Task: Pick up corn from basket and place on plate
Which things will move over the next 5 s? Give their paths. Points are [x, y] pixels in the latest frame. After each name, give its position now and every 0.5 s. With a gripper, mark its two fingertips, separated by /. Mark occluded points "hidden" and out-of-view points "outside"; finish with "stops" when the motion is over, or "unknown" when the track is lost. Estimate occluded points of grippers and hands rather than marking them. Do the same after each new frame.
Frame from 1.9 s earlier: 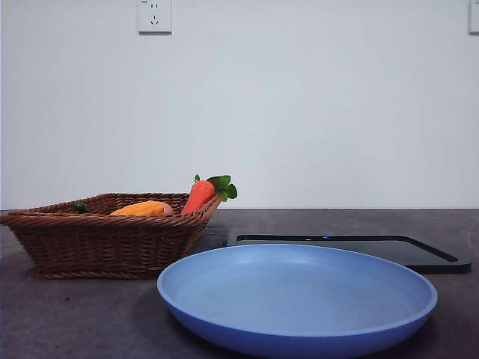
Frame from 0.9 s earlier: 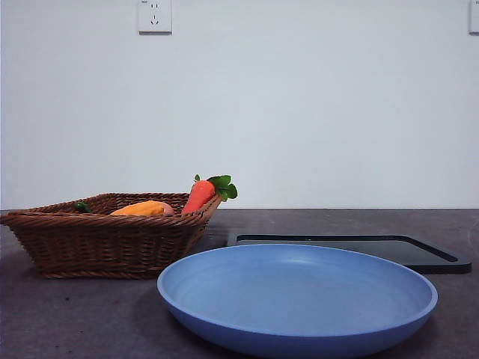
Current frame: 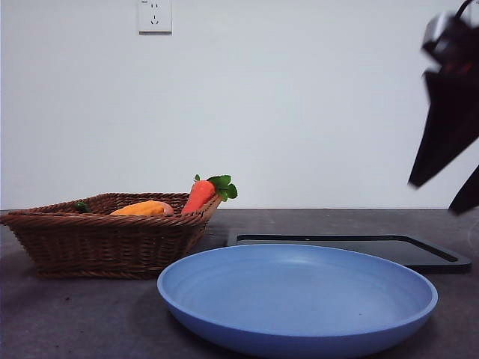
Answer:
blue plate: [297, 300] [298, 300] [319, 307] [340, 148] [360, 84] [364, 77] [364, 77] [331, 135] [290, 169] [284, 179] [284, 178]
orange-yellow corn cob: [138, 214] [138, 214] [138, 214] [138, 214] [138, 214] [138, 214] [139, 216] [160, 121] [238, 135] [256, 162] [259, 159]
left gripper: outside outside outside [47, 110]/[101, 88] [92, 171]/[143, 162] [121, 213]/[167, 212] [127, 222]/[160, 224] [141, 126]/[183, 123] [219, 139]/[269, 136] [248, 165]/[299, 162] [251, 141]/[299, 127]
right gripper: [412, 185]/[452, 212] [384, 280]/[410, 290] [400, 278]/[409, 286] [422, 129]/[428, 138] [444, 65]/[450, 74] [450, 57]/[456, 66] [450, 57]/[456, 66] [409, 115]/[415, 121] [366, 155]/[372, 159] [361, 163]/[365, 168] [362, 164]/[366, 169]

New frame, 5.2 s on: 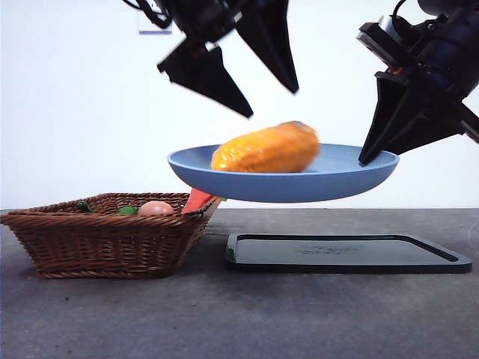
blue plate: [283, 173] [334, 195] [328, 233] [328, 238] stops
orange-yellow corn cob: [266, 151] [341, 182] [336, 225] [335, 231] stops
right gripper: [361, 163]/[365, 168] [404, 186]/[408, 191] [391, 225]/[395, 229] [386, 215]/[403, 224] [410, 134]/[435, 150] [440, 5]/[462, 30] outside outside outside outside outside

